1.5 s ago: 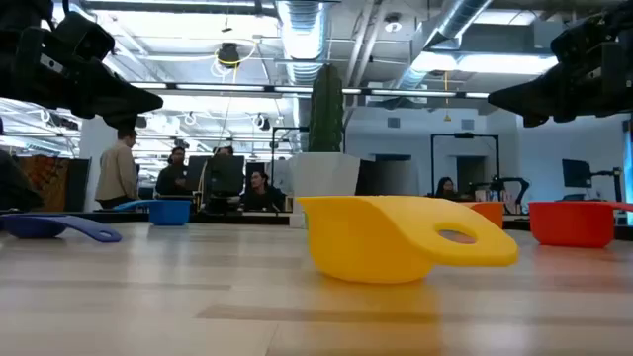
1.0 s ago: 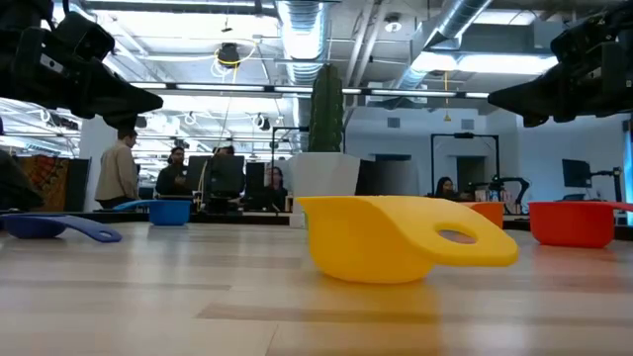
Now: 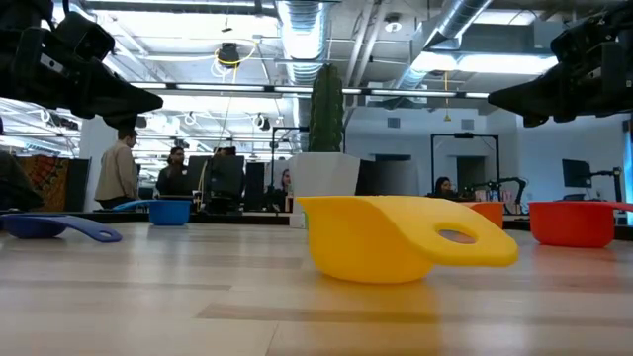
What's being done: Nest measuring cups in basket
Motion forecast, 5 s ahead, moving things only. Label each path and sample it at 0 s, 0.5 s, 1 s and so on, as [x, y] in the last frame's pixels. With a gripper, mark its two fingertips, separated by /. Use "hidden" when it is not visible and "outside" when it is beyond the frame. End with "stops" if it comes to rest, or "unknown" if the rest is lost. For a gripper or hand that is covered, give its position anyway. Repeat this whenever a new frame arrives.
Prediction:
robot's left gripper: [160, 100]/[160, 100] [160, 100]/[160, 100] [161, 99]/[161, 99] [172, 102]/[172, 102] [174, 103]/[174, 103] [172, 115]/[175, 102] [188, 100]/[196, 88] [226, 123]/[235, 112] [229, 148]/[241, 134] [235, 131]/[246, 118] [343, 130]/[354, 115]
robot's right gripper: [493, 102]/[490, 104] [493, 102]/[490, 104] [493, 102]/[490, 104] [492, 102]/[490, 103] [487, 70]/[486, 75] [486, 83]/[485, 89] [484, 89]/[484, 97] [494, 134]/[502, 146] [485, 146]/[494, 152] [483, 116]/[491, 121] [502, 118]/[510, 122]

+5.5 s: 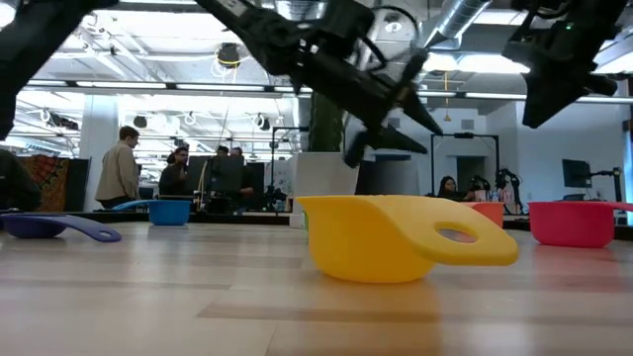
red measuring cup: [574, 222] [574, 222] [574, 222] [574, 222] [574, 222] [574, 222] [577, 219] [576, 214] [565, 211] [555, 210] [483, 187]
robot's left gripper: [434, 150]/[446, 134] [507, 194]/[525, 178] [502, 202]/[521, 190] [489, 213]/[507, 201] [498, 205]/[515, 191] [505, 183]/[524, 171] [521, 205]/[542, 191] [511, 218]/[533, 207] [515, 218]/[527, 212] [514, 222]/[514, 222] [457, 183]/[457, 183]
robot's right gripper: [527, 125]/[535, 128] [539, 129]/[549, 132] [544, 131]/[555, 133] [579, 169]/[590, 172] [569, 180]/[586, 186] [564, 159]/[581, 166] [561, 156]/[579, 164] [563, 156]/[581, 163] [566, 157]/[584, 164] [565, 157]/[583, 164] [539, 129]/[554, 139]

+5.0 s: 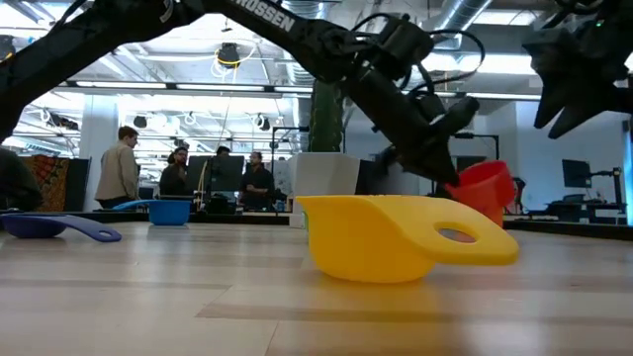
red measuring cup: [483, 187] [454, 161] [453, 140] [451, 118] [450, 97] [449, 90] [450, 91] [452, 85] [467, 98] [472, 136] [474, 154]
robot's left gripper: [457, 183]/[457, 183] [434, 159]/[434, 159] [439, 153]/[439, 153] [435, 131]/[435, 131] [429, 95]/[429, 95] [427, 91]/[427, 91] [431, 89]/[431, 89] [433, 87]/[433, 87] [403, 77]/[412, 69] [349, 68]/[358, 63] [333, 85]/[339, 80]
robot's right gripper: [539, 129]/[554, 139] [506, 113]/[519, 125] [468, 119]/[483, 130] [461, 120]/[472, 130] [481, 48]/[491, 69] [460, 62]/[470, 79] [458, 71]/[462, 79] [454, 76]/[457, 81] [463, 83]/[463, 83] [459, 126]/[459, 126] [466, 155]/[467, 155]

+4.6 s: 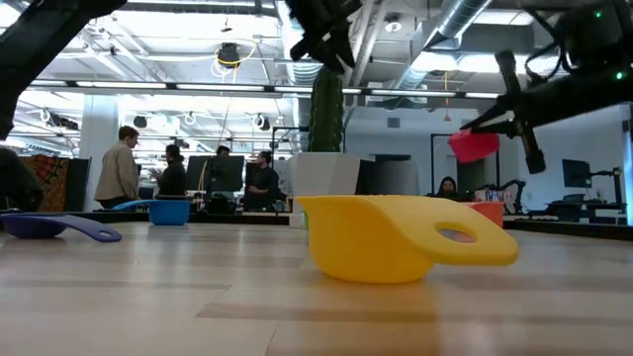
red measuring cup: [473, 144] [474, 156] [475, 167] [476, 179] [475, 182] [474, 186] [473, 189] [471, 190] [469, 191] [469, 196] [470, 208]
robot's left gripper: [346, 73]/[354, 68] [331, 85]/[336, 81] [339, 80]/[345, 74] [345, 43]/[350, 34] [337, 22]/[342, 13] stops
robot's right gripper: [461, 129]/[461, 130] [466, 160]/[466, 160] [459, 160]/[459, 160] [463, 166]/[463, 167] [461, 174]/[461, 174] [457, 176]/[458, 178] [455, 174]/[459, 182] [446, 154]/[454, 175] [452, 160]/[461, 178] [469, 160]/[470, 160] [484, 184]/[485, 185]

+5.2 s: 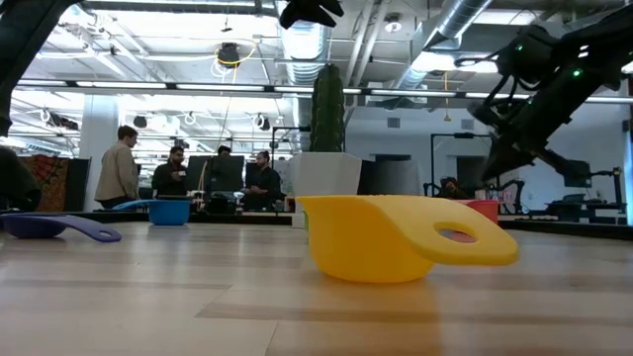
robot's left gripper: [338, 24]/[344, 15] [320, 43]/[327, 35] [368, 87]/[375, 78] [416, 147]/[424, 141] [437, 199]/[448, 197] [436, 205]/[443, 205] [427, 206]/[431, 207] [440, 206]/[443, 207] [441, 208]/[445, 208] [430, 189]/[434, 189] [404, 167]/[408, 166]
robot's right gripper: [479, 177]/[481, 178] [471, 173]/[472, 173] [492, 181]/[492, 181] [503, 183]/[503, 183] [501, 198]/[501, 198] [483, 215]/[484, 215] [472, 217]/[472, 217] [468, 216]/[469, 216] [466, 214]/[467, 215] [469, 195]/[476, 198] [467, 170]/[473, 175]

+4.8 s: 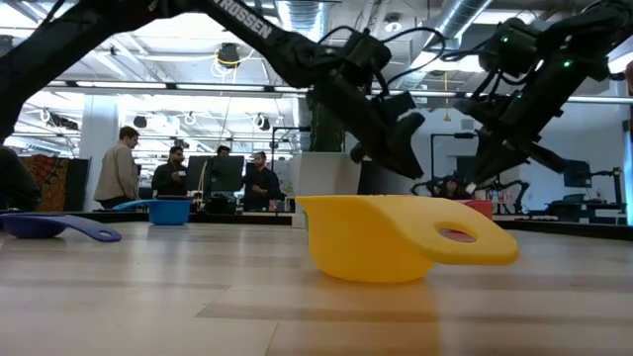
light blue measuring cup: [164, 211] [164, 211] [164, 211] [164, 211] [164, 211] [164, 211] [165, 211] [167, 209] [184, 189] [225, 147] [291, 131]
robot's left gripper: [417, 175]/[421, 174] [394, 157]/[399, 155] [361, 139]/[368, 136] [257, 130]/[262, 130] [195, 154]/[200, 153] [164, 174]/[175, 173] [155, 203]/[170, 201] [159, 206]/[160, 206] [175, 177]/[176, 177] [215, 144]/[215, 144] [278, 132]/[278, 132]
robot's right gripper: [469, 178]/[475, 182] [463, 163]/[469, 167] [462, 147]/[467, 153] [473, 121]/[477, 128] [468, 128]/[475, 137] [457, 127]/[474, 145] [449, 139]/[463, 154] [445, 141]/[457, 155] [439, 136]/[449, 149] [433, 120]/[440, 134] [426, 77]/[432, 108]

